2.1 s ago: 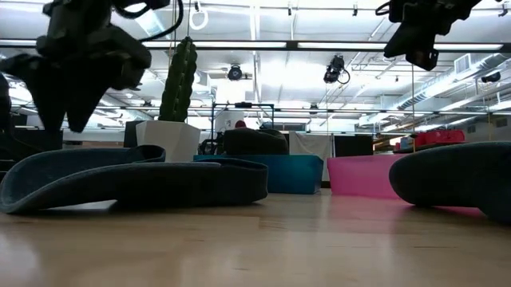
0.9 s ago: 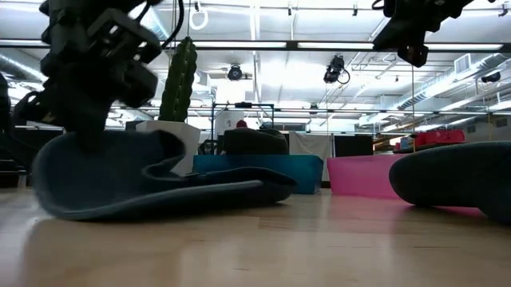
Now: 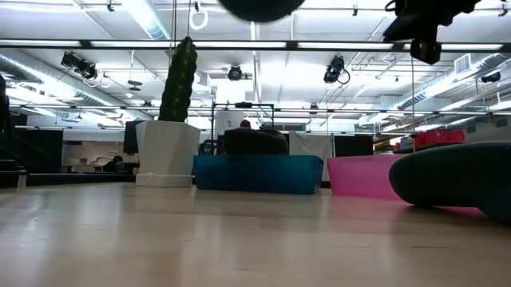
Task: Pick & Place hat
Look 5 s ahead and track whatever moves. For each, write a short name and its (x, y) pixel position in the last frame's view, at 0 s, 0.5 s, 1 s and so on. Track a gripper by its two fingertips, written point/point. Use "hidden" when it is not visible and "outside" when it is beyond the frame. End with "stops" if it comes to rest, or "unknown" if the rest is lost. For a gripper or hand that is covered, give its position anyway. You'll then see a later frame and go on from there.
robot's right gripper: (385, 35)/(386, 40) outside outside outside outside outside outside outside outside outside outside

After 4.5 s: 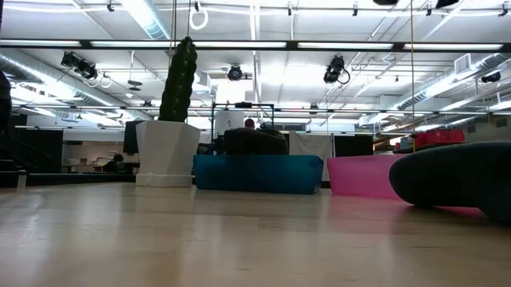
blue denim visor hat: hidden hidden hidden hidden (298, 4) (299, 6) (307, 4) (322, 20) (357, 60) (393, 100) (406, 116)
robot's right gripper: outside outside outside outside outside outside outside outside outside (411, 55)/(411, 55) (416, 63)/(416, 63)

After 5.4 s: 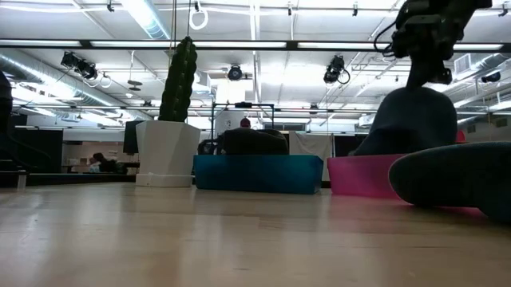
blue denim visor hat: (407, 134) (399, 127) (420, 121) (435, 127) (423, 134) (400, 137) (393, 145) (398, 132) (404, 131) (409, 136) (410, 144)
robot's right gripper: (409, 88)/(409, 88) (405, 81)/(405, 81) (425, 65)/(425, 65) (431, 81)/(431, 81) (412, 91)/(412, 91) (390, 85)/(390, 85) (404, 111)/(404, 111) (405, 80)/(405, 80) (429, 82)/(429, 82) (426, 92)/(426, 92) (415, 108)/(415, 108)

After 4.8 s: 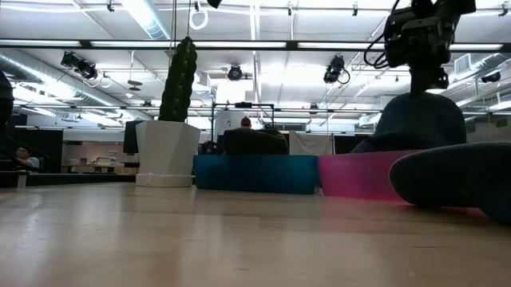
blue denim visor hat: (413, 139) (406, 152) (397, 167) (393, 173) stops
pink plastic bin: (398, 177) (390, 176) stops
robot's left gripper: outside outside outside outside outside outside (375, 40)/(391, 14) (378, 20)/outside (305, 41)/(319, 26) (298, 55)/(310, 42) (297, 58)/(309, 45)
robot's right gripper: (414, 94)/(414, 94) (407, 120)/(407, 120) (409, 134)/(410, 137) (406, 119)/(416, 133) (425, 78)/(426, 81) (435, 68)/(435, 69) (421, 63)/(421, 64) (466, 62)/(466, 65) (503, 63)/(509, 94) (483, 65)/(489, 97) outside

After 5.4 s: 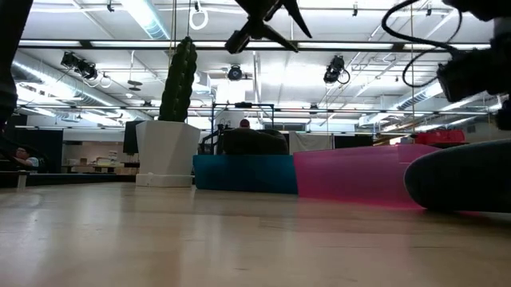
dark visor hat: (468, 177) (471, 173) (483, 100) hidden hidden hidden hidden hidden hidden hidden hidden
robot's left gripper: (299, 50)/(311, 36) (289, 13)/outside (287, 4)/outside (289, 2)/outside outside outside outside outside outside outside outside

